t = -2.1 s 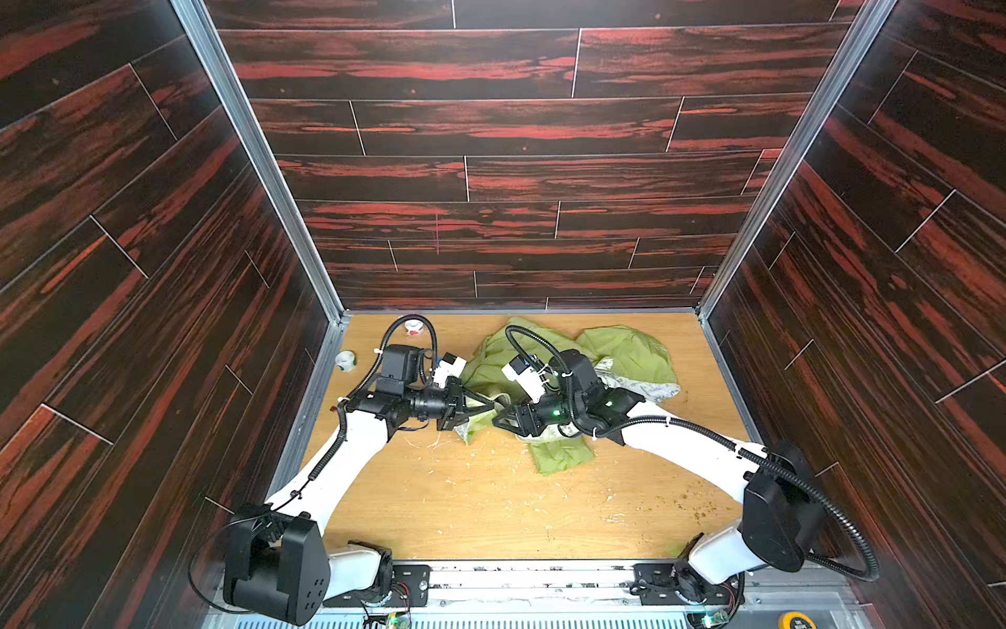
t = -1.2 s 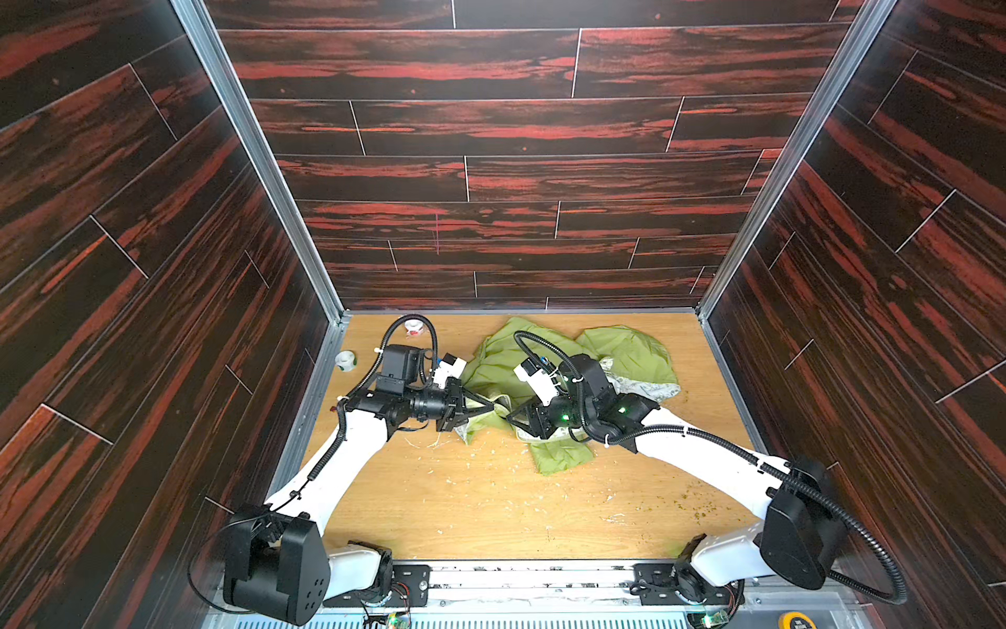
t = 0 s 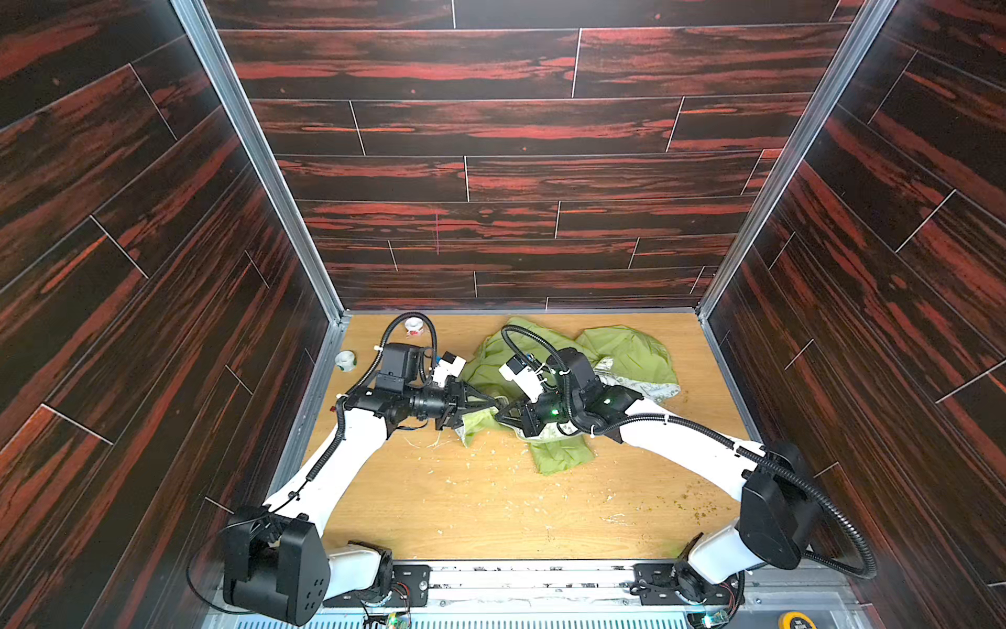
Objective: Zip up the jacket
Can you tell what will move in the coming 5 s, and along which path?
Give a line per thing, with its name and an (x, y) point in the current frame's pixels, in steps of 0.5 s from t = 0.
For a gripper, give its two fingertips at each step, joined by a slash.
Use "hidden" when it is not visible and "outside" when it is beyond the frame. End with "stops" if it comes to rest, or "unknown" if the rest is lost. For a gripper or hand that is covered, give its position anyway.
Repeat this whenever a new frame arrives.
robot's right gripper: (496, 417)/(497, 417) (494, 417)/(494, 416) (492, 416)/(493, 415) (511, 414)/(518, 413) (508, 388)/(510, 394) (501, 389)/(502, 395) (495, 385)/(496, 392) (493, 385)/(493, 390) (494, 390)/(494, 395) stops

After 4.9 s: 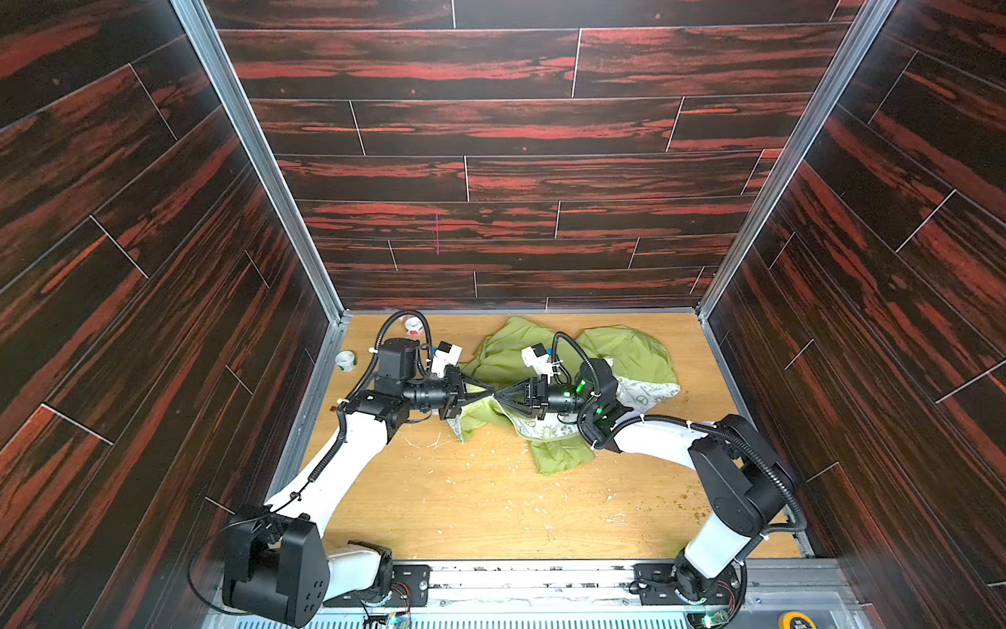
green jacket: (563, 382) (563, 382) (563, 382) (562, 382) (561, 382) (557, 384) (552, 386) (545, 386) stops
robot's left gripper: (493, 393)/(494, 391) (493, 392)/(494, 390) (491, 395)/(494, 389) (483, 397)/(489, 387) (473, 403)/(479, 394) (476, 400)/(477, 400) (451, 388)/(452, 387) (432, 362)/(433, 361) (422, 339)/(423, 338) stops
robot's right gripper: (495, 395)/(495, 399) (493, 394)/(493, 396) (493, 394)/(493, 394) (494, 397)/(495, 397) (496, 397)/(496, 397) (496, 395)/(496, 395) (535, 377)/(535, 377) (567, 360)/(567, 360) (604, 359)/(604, 359) (643, 366)/(644, 366) (660, 373)/(660, 373)

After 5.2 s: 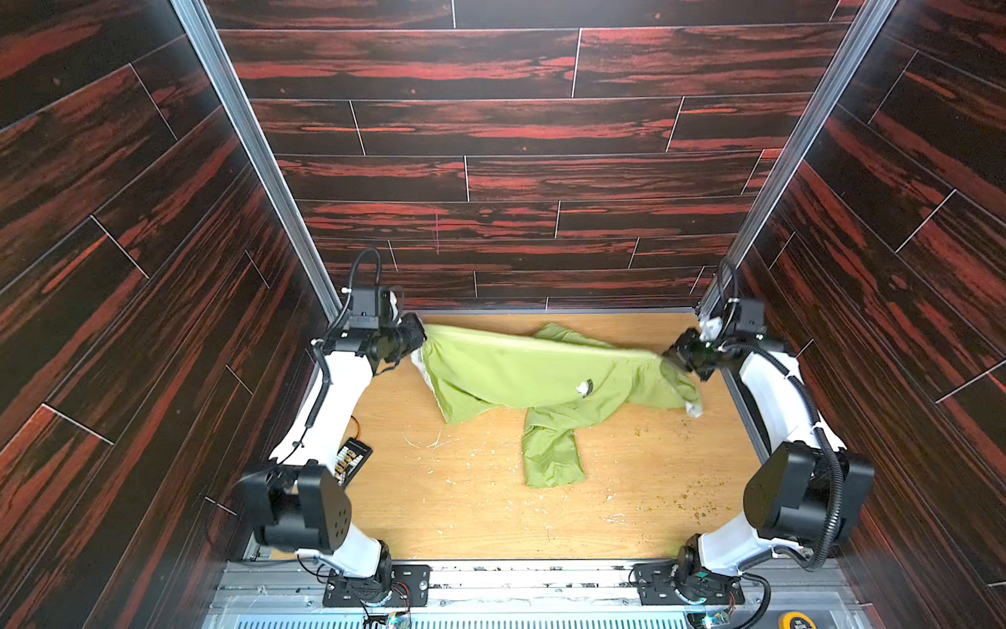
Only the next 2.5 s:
green jacket: (541, 384) (578, 272) (562, 332) (547, 389) stops
robot's left gripper: (420, 335)/(421, 334) (417, 216)/(417, 215) (426, 390)/(427, 390) (403, 435)/(428, 415) (347, 395)/(387, 377) (350, 409)/(389, 397)
robot's right gripper: (666, 354)/(666, 354) (735, 213)/(735, 213) (660, 400)/(660, 400) (646, 428)/(657, 443) (694, 361)/(726, 385) (672, 395)/(706, 411)

